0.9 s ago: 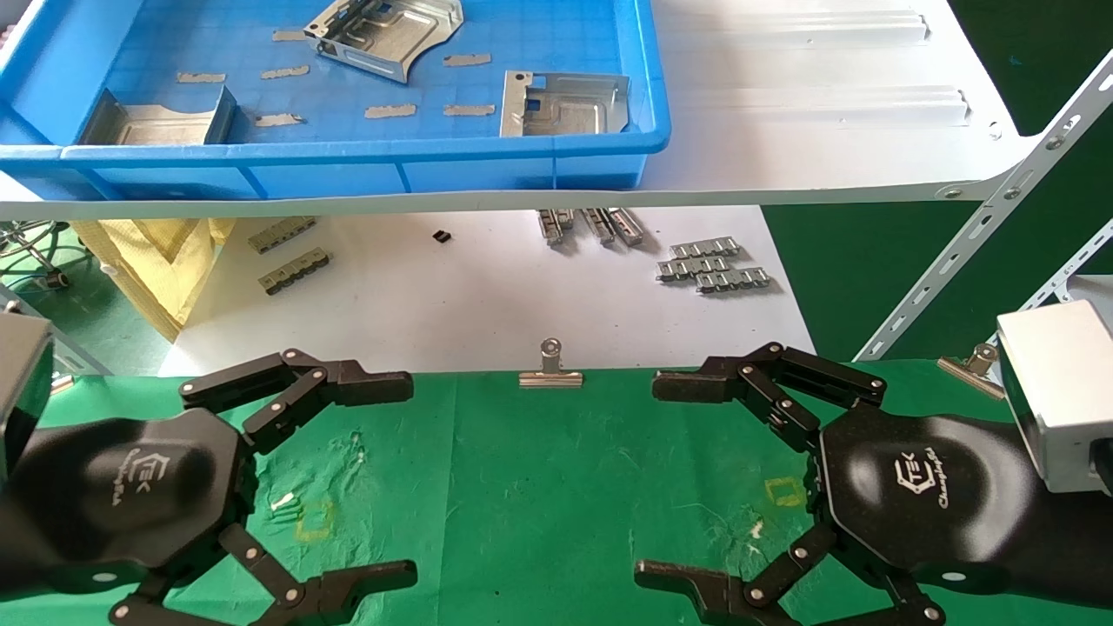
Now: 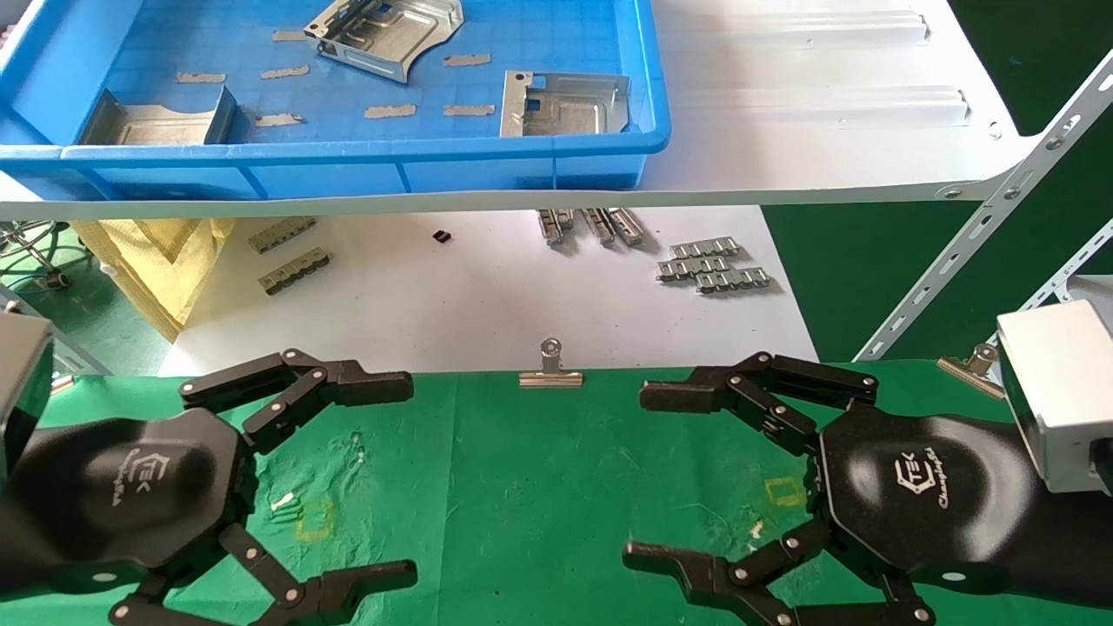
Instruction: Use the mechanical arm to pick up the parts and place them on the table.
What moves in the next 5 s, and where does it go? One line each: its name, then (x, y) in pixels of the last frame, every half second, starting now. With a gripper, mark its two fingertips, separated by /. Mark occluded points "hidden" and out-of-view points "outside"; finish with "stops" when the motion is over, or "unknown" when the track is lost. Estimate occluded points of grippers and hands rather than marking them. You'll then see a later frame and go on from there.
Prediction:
silver stamped metal bracket: (386, 30) (386, 30) (386, 30) (386, 30) (386, 30) (386, 30) (386, 30) (385, 57) (384, 92) (383, 127) (319, 385)
robot's left gripper: (411, 550)/(407, 395) (411, 550)/(407, 395) (417, 371)/(397, 239) outside outside (387, 11)/outside (371, 3)/outside outside outside (363, 60)/(358, 43) (330, 319)/(330, 304)
robot's right gripper: (641, 564)/(645, 398) (623, 523)/(627, 427) (617, 486)/(618, 457) (616, 476)/(617, 467) (616, 476)/(617, 467) (616, 476)/(617, 467) (616, 476)/(617, 467) (616, 478)/(617, 465) (618, 501)/(621, 444) (632, 547)/(637, 409) (647, 574)/(651, 393)

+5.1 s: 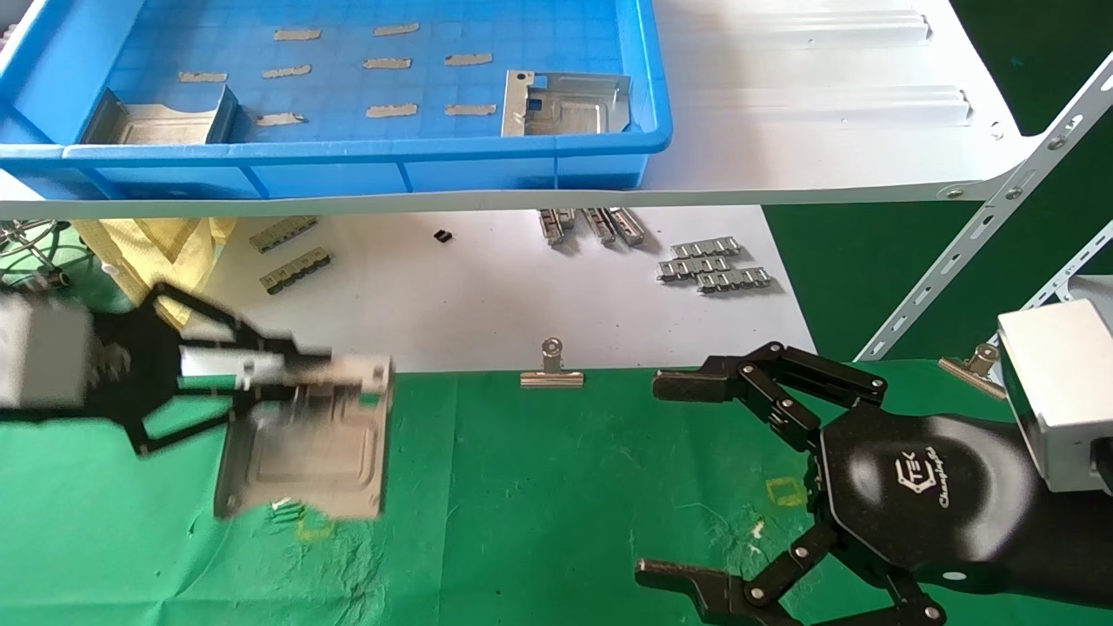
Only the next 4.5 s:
silver stamped metal bracket: (306, 436) (299, 555) (311, 526) (317, 509) stops
robot's left gripper: (324, 361)/(325, 347) (319, 474)/(321, 462) (323, 468)/(324, 458) (325, 448)/(326, 432) (328, 404)/(318, 364) (329, 412)/(309, 344) (357, 421)/(335, 336) (381, 435)/(362, 337) (398, 472)/(385, 354) (410, 548)/(406, 394)

